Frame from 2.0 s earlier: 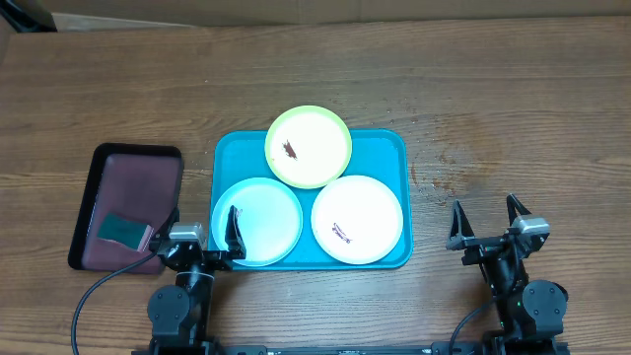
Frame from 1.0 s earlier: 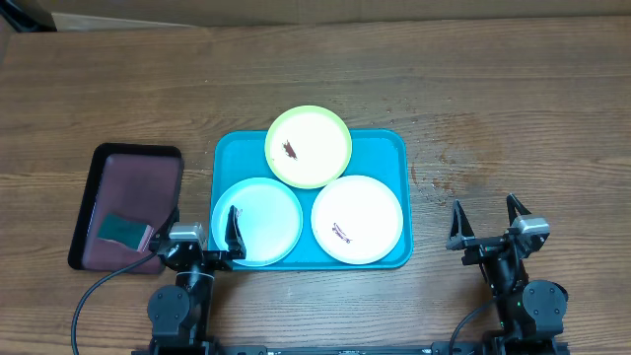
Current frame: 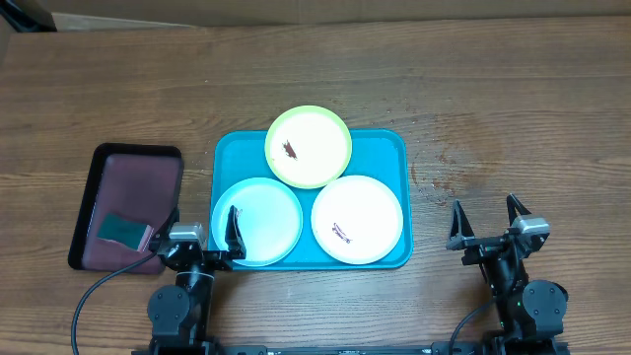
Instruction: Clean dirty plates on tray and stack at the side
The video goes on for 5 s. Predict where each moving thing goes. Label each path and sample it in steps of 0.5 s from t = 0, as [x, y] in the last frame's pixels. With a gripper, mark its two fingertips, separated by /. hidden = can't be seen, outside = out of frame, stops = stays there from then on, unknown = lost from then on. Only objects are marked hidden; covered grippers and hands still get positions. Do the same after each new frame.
robot's left gripper: [178, 209]/[230, 207] [178, 209]/[230, 207] [186, 191]/[240, 204] [158, 207]/[215, 200] [94, 178]/[150, 153] [103, 251]/[128, 202] [122, 248]/[138, 204] [118, 255]/[132, 214] [117, 255]/[130, 213] [122, 249]/[133, 213] [126, 238]/[130, 224]
robot's right gripper: [456, 202]/[508, 196] [456, 202]/[508, 196] [456, 202]/[508, 196] [456, 202]/[508, 196] [456, 202]/[508, 196] [456, 202]/[508, 196] [456, 202]/[508, 196] [456, 202]/[508, 196] [459, 201]/[511, 197] [450, 202]/[503, 187] [458, 172]/[515, 158]

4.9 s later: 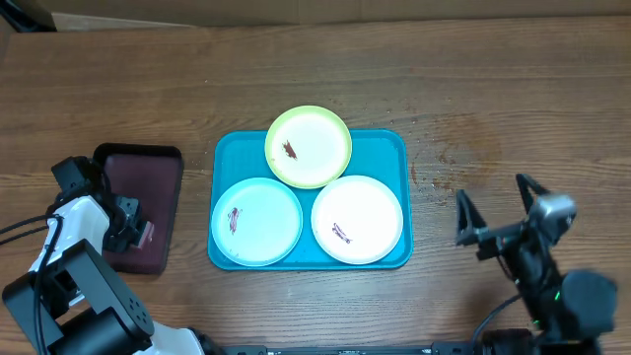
light blue plate: [256, 222] [256, 222] [256, 222] [256, 222] [256, 222] [256, 222] [264, 222] [266, 222] [272, 215] stops
robot's left gripper: [124, 239]/[130, 222] [129, 235]/[131, 229] [131, 232]/[131, 231] [126, 252]/[139, 211] [129, 245]/[138, 220] stops
robot's right gripper: [460, 185]/[517, 170] [404, 134]/[435, 117] [352, 164]/[393, 160] [303, 197]/[342, 189] [292, 191]/[314, 186] [285, 213]/[305, 209] [285, 215]/[307, 209] [273, 200]/[297, 191] [286, 209]/[311, 201] [273, 192]/[305, 180] [297, 192]/[322, 184]

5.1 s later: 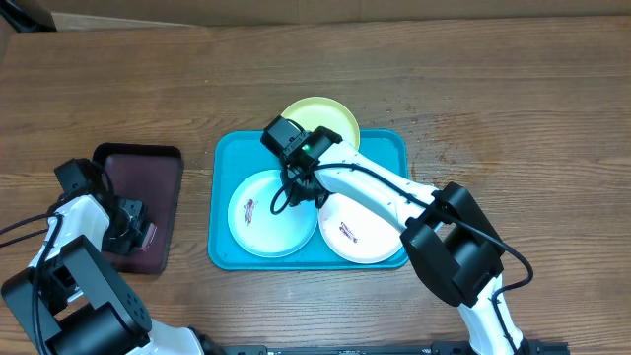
light blue plate: [273, 213] [273, 213] [256, 221] [251, 220] [248, 220] [256, 221] stops
green and pink sponge: [129, 230] [129, 230] [129, 230] [129, 230] [129, 230] [129, 230] [130, 228] [130, 228] [131, 227] [112, 209] [125, 212]
robot's left gripper: [129, 245]/[137, 219] [129, 245]/[137, 219] [129, 245]/[137, 219] [125, 252]/[140, 209] [125, 252]/[140, 209] [128, 243]/[137, 218] [126, 239]/[137, 211] [126, 244]/[139, 213] [130, 233]/[133, 226] [118, 217]/[119, 216] [119, 207]/[120, 207]
robot's right gripper: [299, 195]/[324, 187] [300, 202]/[319, 197] [297, 212]/[301, 211] [282, 209]/[298, 202] [288, 224]/[307, 217] [299, 210]/[299, 210] [300, 205]/[301, 205] stops

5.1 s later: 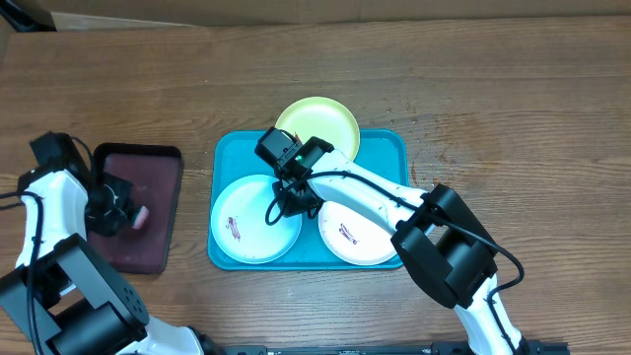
light blue plate: [256, 219] [271, 212] [274, 208] [261, 213] [257, 212] [261, 204] [266, 194] stops
green and pink sponge: [129, 214] [133, 213] [118, 194] [133, 214] [135, 190] [210, 170] [256, 191] [265, 199] [264, 200] [263, 202] [258, 188]
robot's left gripper: [128, 213]/[128, 212] [133, 212]/[133, 211] [120, 192]/[120, 192] [132, 211]/[132, 211] [135, 186]/[136, 185] [217, 171]/[218, 171] [272, 201]/[273, 201] [255, 201]/[278, 193] [259, 195]/[273, 190] [263, 194]/[264, 194] [224, 200]/[224, 200]
robot's right gripper: [300, 204]/[300, 204] [316, 199]/[317, 199] [317, 196]/[317, 196] [304, 199]/[304, 199] [300, 197]/[300, 197] [304, 191]/[305, 191] [310, 186]/[310, 186] [309, 187]/[309, 187] [310, 188]/[310, 188] stops

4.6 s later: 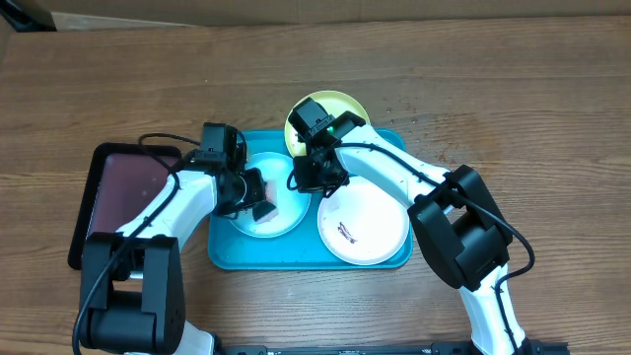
light blue plate: [266, 195] [266, 198] [265, 200] [264, 200] [264, 201] [264, 204] [257, 187] [260, 158] [254, 156] [254, 158] [267, 136]
green and pink sponge: [263, 202] [257, 184] [250, 166] [257, 191] [240, 187] [204, 156] [152, 188] [141, 210] [130, 211] stops
robot's left gripper: [257, 196]/[258, 196] [219, 196]/[220, 196] [247, 158]/[247, 158] [264, 191]/[264, 191] [223, 194]/[224, 194] [185, 143]/[185, 143] [117, 186]/[117, 186] [128, 203]/[128, 203] [117, 206]/[117, 205] stops
robot's right gripper: [310, 189]/[310, 189] [307, 193]/[307, 193] [309, 193]/[309, 193] [308, 192]/[308, 192] [306, 194]/[306, 194] [308, 196]/[308, 196] [303, 164]/[303, 164] [302, 136]/[302, 136] [275, 132]/[275, 132] [274, 133]/[274, 133] [312, 120]/[312, 120]

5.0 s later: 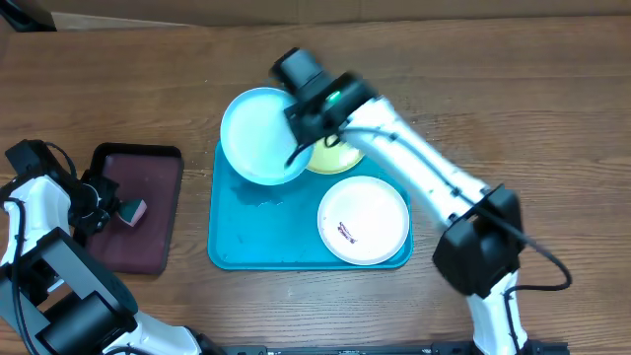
light blue plate: [267, 136] [360, 128] [454, 120] [489, 114] stops
yellow-green plate: [327, 132] [327, 132] [327, 132] [327, 132] [327, 132] [327, 132] [327, 132] [327, 132] [327, 128] [303, 147] [287, 158]
green and pink sponge: [130, 211] [130, 211] [130, 211] [130, 211] [130, 212] [130, 212] [130, 212] [130, 212] [130, 212] [135, 205] [142, 195]
robot's left gripper: [117, 205]/[117, 205] [117, 206]/[117, 206] [117, 206]/[117, 206] [117, 206]/[117, 206] [117, 206]/[117, 206] [118, 207]/[118, 207] [118, 207]/[118, 207] [118, 207]/[118, 207] [118, 207]/[118, 206] [121, 202]/[121, 202] [135, 172]/[135, 172]
robot's right gripper: [312, 120]/[312, 120] [476, 84]/[476, 84] [530, 131]/[530, 131] [474, 117]/[499, 145] [358, 126]/[394, 134] [358, 113]/[380, 110] [360, 116]/[371, 115] [360, 121]/[376, 119] [368, 123]/[368, 123] [348, 135]/[349, 135] [315, 168]/[315, 168]

